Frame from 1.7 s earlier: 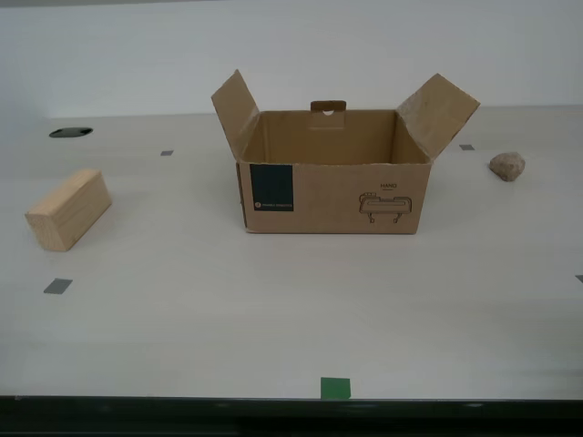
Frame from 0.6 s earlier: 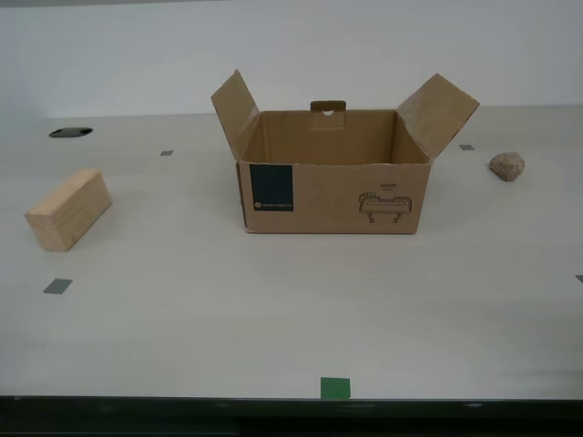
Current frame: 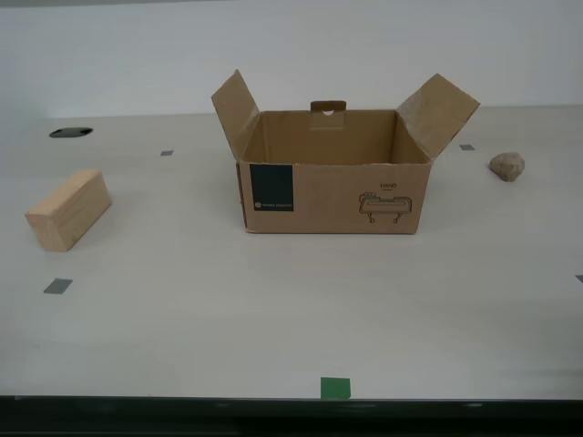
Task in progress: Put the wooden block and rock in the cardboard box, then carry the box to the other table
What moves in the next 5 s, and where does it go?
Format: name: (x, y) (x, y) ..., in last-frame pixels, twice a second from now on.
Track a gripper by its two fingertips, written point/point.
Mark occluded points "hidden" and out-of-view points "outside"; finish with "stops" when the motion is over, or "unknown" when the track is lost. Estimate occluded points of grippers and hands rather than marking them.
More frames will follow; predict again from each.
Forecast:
left gripper: outside outside outside (0, 42)/(44, 39) (0, 54)/(53, 52) (0, 54)/(54, 51) (2, 79)/(60, 77) (9, 107)/(69, 105) (19, 131)/(79, 129) (32, 154)/(87, 153) (49, 189)/(102, 189)
right gripper: outside outside outside outside outside (551, 24)/(581, 18) (532, 59)/(581, 54) (521, 90)/(580, 86) (521, 110)/(579, 106) stops

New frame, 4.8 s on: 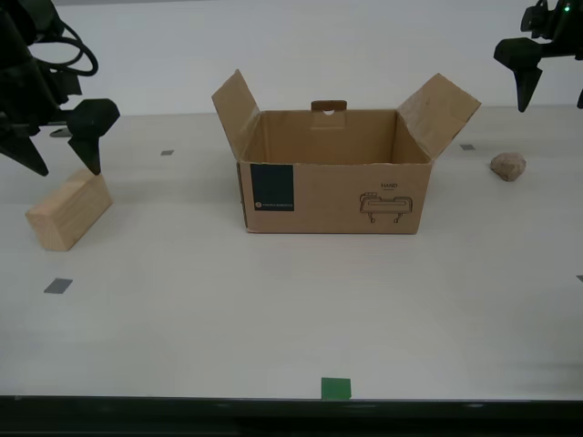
left gripper: (46, 175)/(98, 174) (54, 212)/(109, 213) (54, 213)/(108, 215) (52, 215)/(107, 216) (52, 216)/(107, 217) (52, 216)/(107, 218) (52, 216)/(107, 218) (48, 222)/(106, 224) (51, 224)/(107, 225) (54, 223)/(104, 225) (59, 222)/(100, 224)
right gripper: (521, 111)/(578, 107) (520, 111)/(578, 107) (504, 119)/(557, 120) (494, 149)/(543, 149) (487, 163)/(535, 162) (486, 164)/(532, 162) (486, 174)/(533, 172) (486, 175)/(533, 173) (486, 175)/(533, 173) (491, 174)/(530, 171) (497, 174)/(525, 170)

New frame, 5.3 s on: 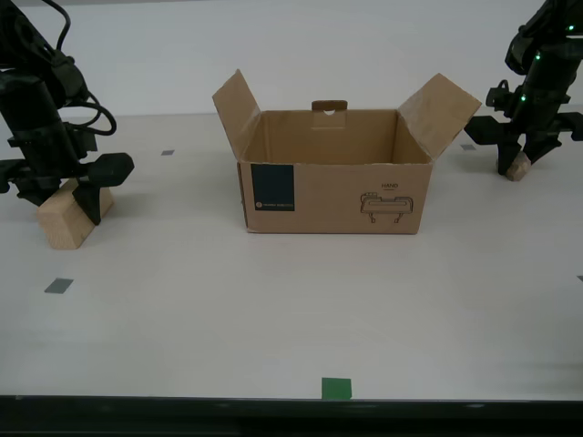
wooden block: (75, 209) (76, 201) (78, 161) (81, 100) (116, 32) (148, 4) (176, 3) (204, 3) (232, 1) (256, 6) (267, 19)
small brown rock: (515, 166) (520, 144) (527, 113) (535, 77) (551, 23) hidden hidden hidden hidden (455, 0) (438, 22)
left gripper: (61, 221)/(97, 224) (62, 212)/(100, 214) (64, 171)/(104, 174) (66, 110)/(108, 113) (101, 40)/(144, 45) outside outside outside outside (264, 0)/(290, 1) (271, 18)/(296, 19)
right gripper: (501, 174)/(523, 168) (506, 152)/(529, 147) (512, 122)/(537, 117) (520, 87)/(546, 81) (531, 33)/(562, 25) outside outside outside outside outside outside

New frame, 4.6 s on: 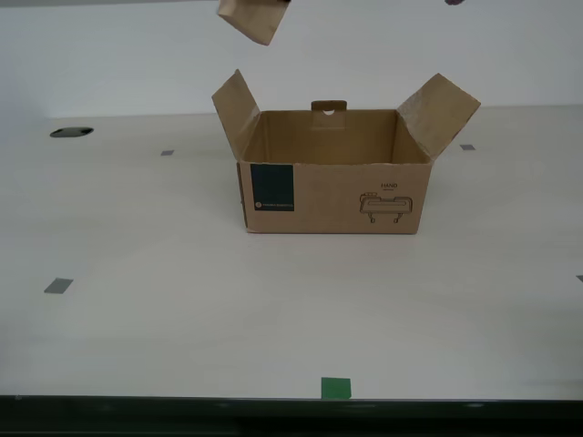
wooden block: (259, 7) (269, 21) (279, 34) (288, 44) (292, 43) (293, 43) (295, 47) (285, 144) (277, 165) stops
small brown rock: (455, 0) (435, 26) (416, 51) (401, 72) (400, 70) (399, 70) (398, 70) hidden hidden hidden hidden
left gripper: (264, 0)/(290, 1) (273, 21)/(297, 22) (281, 43)/(305, 43) (289, 60)/(312, 60) (293, 57)/(317, 57) (296, 57)/(320, 56) (298, 61)/(321, 62) (296, 60)/(325, 58) (294, 60)/(328, 56) (292, 49)/(326, 41) outside
right gripper: outside outside outside (379, 75)/(398, 79) (378, 74)/(397, 79) (377, 73)/(396, 78) (377, 74)/(396, 78) (373, 70)/(399, 80) (366, 67)/(404, 82) (369, 51)/(412, 70) outside

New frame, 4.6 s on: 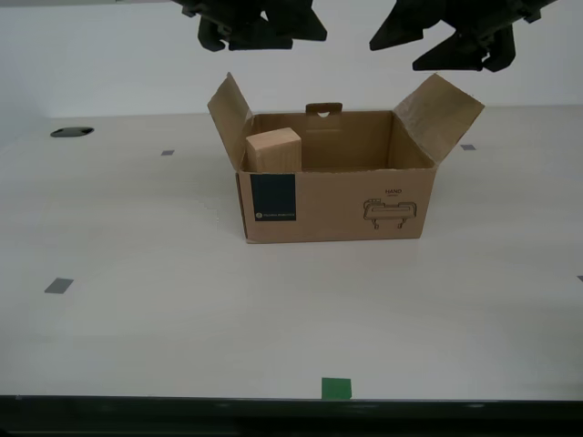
left gripper: (291, 46)/(326, 37) outside outside outside outside (192, 21)/(230, 8) (208, 87)/(245, 72) (212, 118)/(247, 104) (218, 135)/(252, 123) (224, 137)/(259, 125) (228, 120)/(264, 109)
right gripper: (371, 47)/(414, 67) outside outside outside outside outside (470, 21)/(524, 43) (448, 37)/(493, 63) (418, 82)/(462, 101) (398, 110)/(440, 125) (396, 111)/(437, 125)

